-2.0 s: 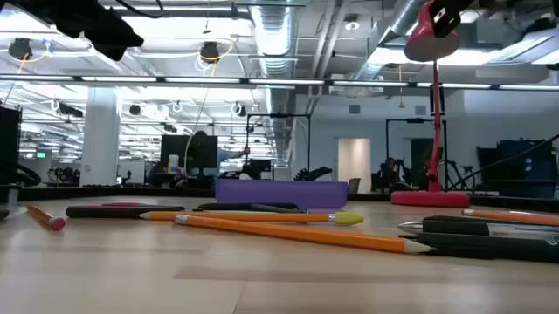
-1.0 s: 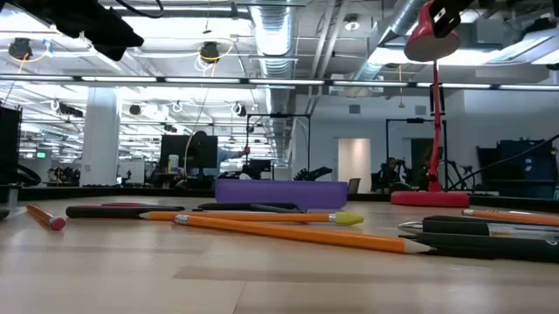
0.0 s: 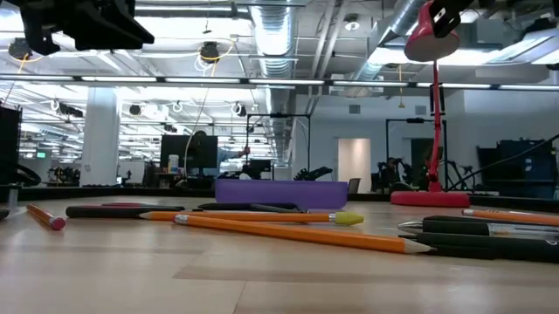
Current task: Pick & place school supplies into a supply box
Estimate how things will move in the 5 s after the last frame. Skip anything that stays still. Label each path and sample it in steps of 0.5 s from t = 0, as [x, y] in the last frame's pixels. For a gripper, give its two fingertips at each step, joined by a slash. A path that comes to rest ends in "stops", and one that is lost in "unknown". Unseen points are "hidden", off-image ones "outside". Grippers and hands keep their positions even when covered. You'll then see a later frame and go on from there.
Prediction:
robot's left gripper: [153, 42]/[143, 47] [167, 1]/outside outside [180, 20]/[180, 0] [151, 73]/[147, 55] [139, 87]/[132, 79] [156, 80]/[154, 76] [159, 78]/[158, 74] stops
robot's right gripper: outside outside outside outside outside [388, 47]/[390, 53] [530, 124]/[537, 124] [506, 155]/[527, 159] [509, 197]/[524, 197] [515, 211]/[528, 211] [523, 223]/[535, 223]

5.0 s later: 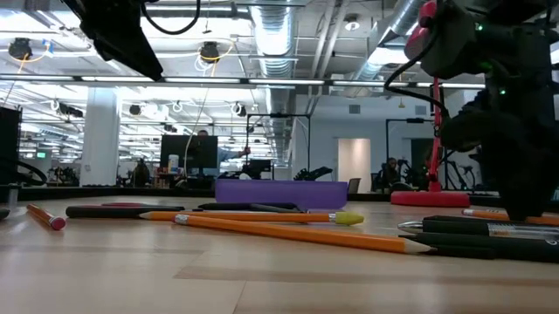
orange pencil with pale eraser: [535, 218] [531, 218] [503, 203] [418, 156] [336, 132] [296, 157] [297, 174] hidden hidden hidden hidden
robot's left gripper: [159, 78]/[160, 74] [160, 78]/[162, 73] [162, 77]/[163, 73] [162, 77]/[164, 73] [162, 77]/[164, 73] [161, 78]/[164, 73] [161, 78]/[164, 74] [166, 84]/[169, 79] [219, 148]/[220, 145] [218, 187]/[219, 189] [216, 206]/[217, 209]
robot's right gripper: [523, 223]/[535, 223] [529, 223]/[532, 223] [493, 212]/[493, 212] [380, 140]/[380, 140] [323, 129]/[323, 129] [282, 155]/[282, 155] [286, 170]/[287, 170] [296, 111]/[301, 116] [343, 46]/[345, 53] [361, 19]/[364, 26] [360, 20]/[364, 27]

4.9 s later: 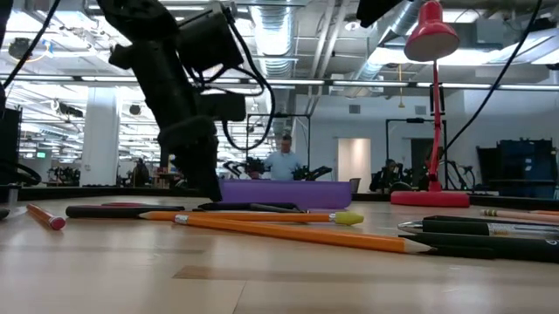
black pen: [248, 207] [248, 207] [245, 206] [245, 206] [245, 206] [246, 206] [247, 206] [248, 207] [250, 186] [263, 167] [283, 150]
robot's left gripper: [217, 202]/[217, 204] [216, 208]/[217, 210] [212, 205]/[212, 205] [222, 156]/[222, 156] [222, 181]/[221, 182] [227, 198]/[227, 201] [214, 222]/[214, 225] [205, 218]/[204, 219] [208, 192]/[207, 192] [243, 139]/[243, 139] [264, 154]/[264, 155]

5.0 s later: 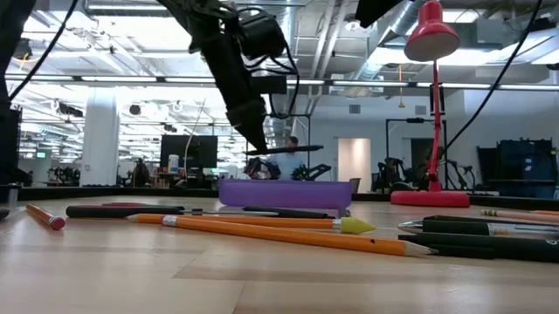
black pen: [287, 212] [287, 212] [287, 212] [287, 212] [287, 212] [287, 212] [287, 212] [301, 212] [325, 213] [329, 177] [309, 152]
robot's left gripper: [264, 154]/[264, 155] [247, 145]/[246, 146] [212, 60]/[212, 56] [165, 15]/[168, 7] [156, 9]/[159, 0] [141, 47]/[142, 41] [141, 47]/[143, 41] [141, 47]/[143, 41] [145, 44]/[148, 39] stops
robot's right gripper: [359, 21]/[363, 27] [363, 34]/[361, 37] [347, 115]/[333, 116] [344, 181]/[328, 179] [353, 201]/[337, 198] [350, 204]/[334, 200] [339, 206]/[324, 201] [339, 218]/[323, 213] [341, 219]/[338, 218] [344, 184]/[343, 184] [310, 147]/[310, 147]

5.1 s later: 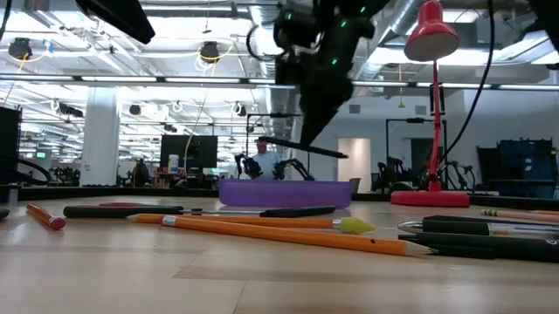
black pen: [303, 147] [297, 164] hidden hidden hidden hidden hidden hidden hidden hidden hidden
black pen with rounded end: [2, 214] [2, 214] [2, 214] [2, 214] [2, 214] [2, 214] [2, 214] [3, 216] [70, 187] [138, 157] [205, 127]
robot's left gripper: [148, 42]/[152, 38] [148, 43]/[151, 38] [132, 53]/[127, 49] [84, 129]/[42, 129] [32, 187]/outside [9, 198]/outside [2, 208]/outside [5, 221]/outside outside [69, 182]/[68, 182] [189, 138]/[189, 138]
robot's right gripper: [302, 149]/[302, 149] [292, 166]/[292, 166] [294, 161]/[297, 163] [305, 57]/[302, 65] outside outside outside outside outside outside/[363, 1] outside/[376, 7]

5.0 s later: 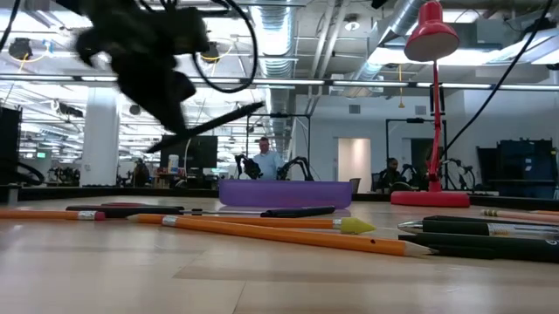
dark pen with clip: [298, 212] [298, 212] [298, 212] [298, 212] [298, 212] [298, 212] [298, 212] [298, 212] [307, 195] [318, 174] [327, 157]
robot's left gripper: [189, 138]/[189, 138] [251, 141]/[251, 141] [271, 167]/[271, 169] [258, 146]/[257, 146] [221, 70]/[219, 69] [154, 77]/[148, 77] [99, 75]/[94, 75] [94, 63]/[91, 62] [98, 62]/[95, 61] [105, 59]/[102, 59] [111, 56]/[109, 57]
robot's right gripper: outside/[376, 7] outside/[378, 4] outside/[382, 0] outside/[369, 8] [337, 105]/[326, 109] [307, 162]/[295, 161] [320, 201]/[307, 199] [316, 204]/[305, 202] [320, 223]/[313, 220] [323, 215]/[322, 215] [326, 139]/[326, 139]

